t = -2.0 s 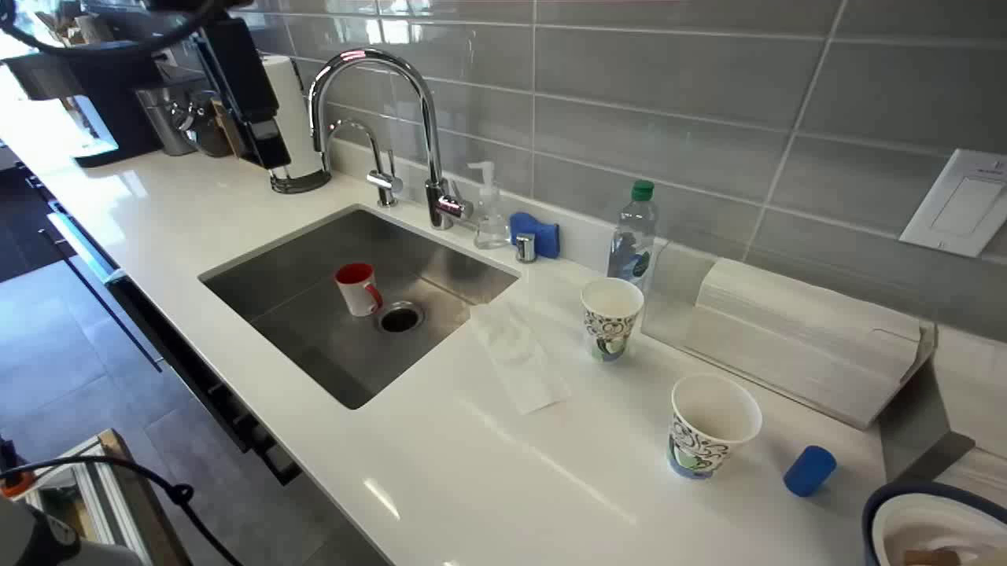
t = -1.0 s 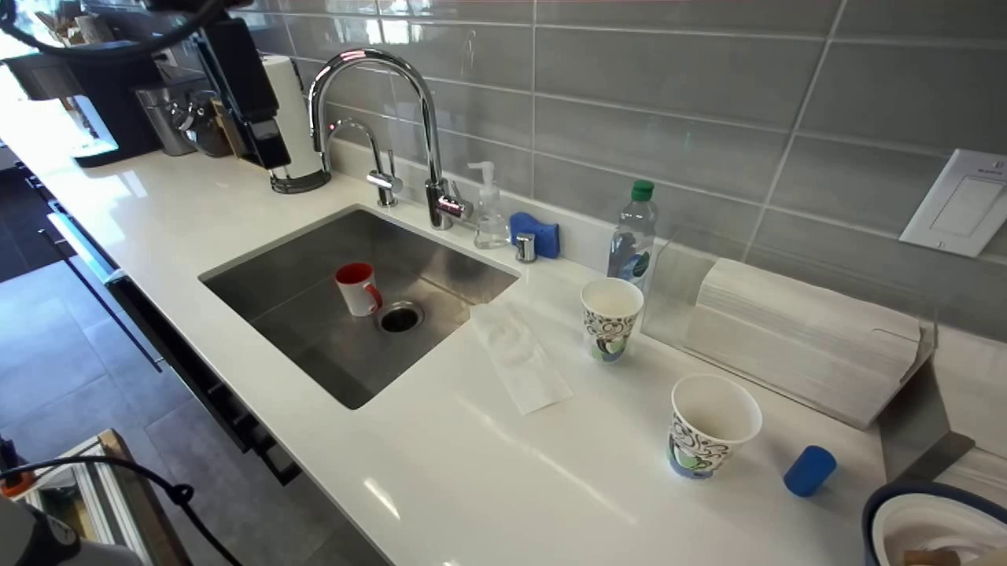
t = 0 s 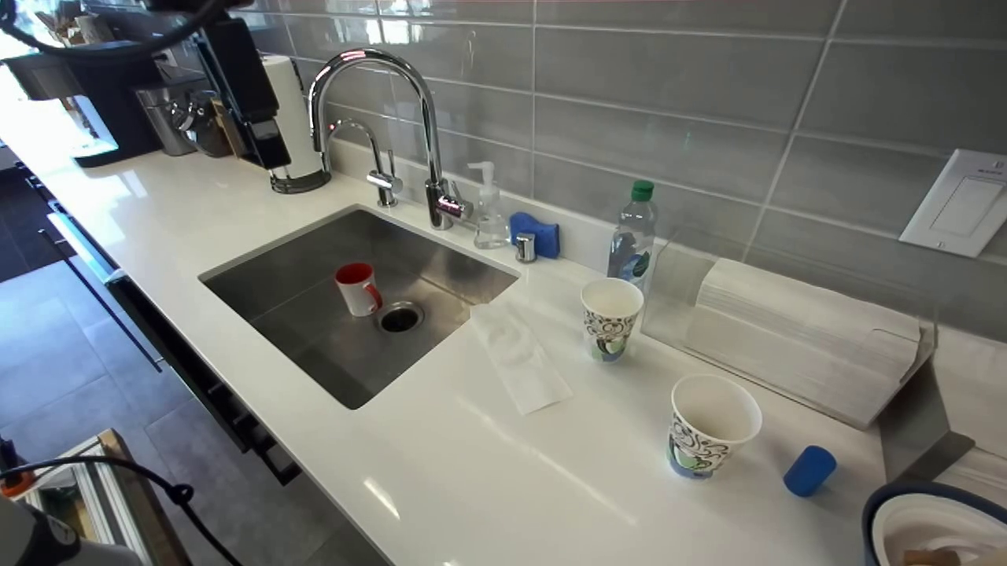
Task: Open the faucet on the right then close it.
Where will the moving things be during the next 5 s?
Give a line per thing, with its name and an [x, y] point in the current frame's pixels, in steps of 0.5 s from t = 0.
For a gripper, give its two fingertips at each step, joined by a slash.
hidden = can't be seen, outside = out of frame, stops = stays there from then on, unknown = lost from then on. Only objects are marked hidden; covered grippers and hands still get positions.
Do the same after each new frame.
gripper: [280, 165]/[263, 149] [280, 165]/[263, 149] [285, 162]/[263, 146] [325, 147]/[297, 133] [396, 141]/[371, 133] [424, 148]/[417, 145] [420, 144]/[420, 144] [431, 150]/[430, 149] [446, 162]/[446, 162] [455, 169]/[455, 169] [459, 176]/[458, 176]

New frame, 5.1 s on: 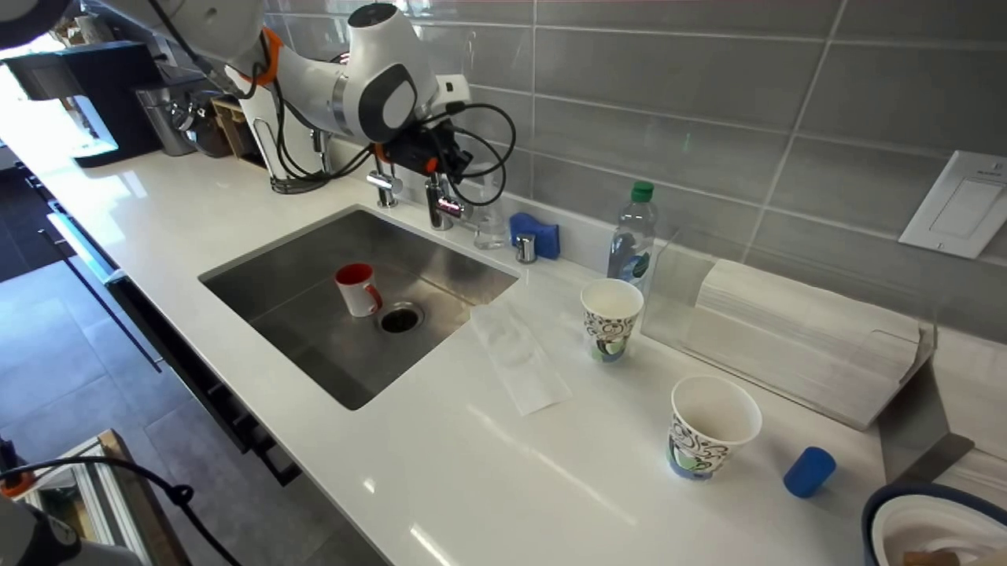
gripper: [459, 179]/[459, 179] [458, 184]/[458, 184] [454, 191]/[453, 191] [450, 199]/[449, 199] [443, 196]/[443, 196] [439, 200]/[439, 200] [442, 202]/[441, 202] [445, 203]/[445, 203] [443, 200]/[443, 200] [454, 192]/[454, 192] [465, 202]/[465, 202]

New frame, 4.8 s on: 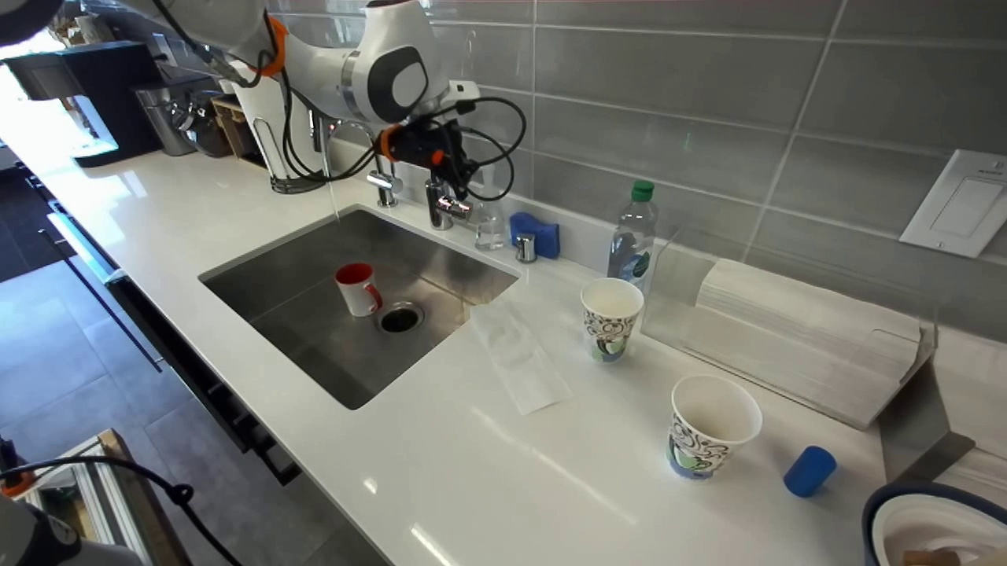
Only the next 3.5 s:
gripper: [463, 197]/[463, 197] [461, 208]/[461, 208] [456, 207]/[456, 207] [451, 206]/[451, 206] [449, 196]/[448, 196] [418, 186]/[418, 186] [369, 146]/[354, 143] [304, 96]/[241, 81]

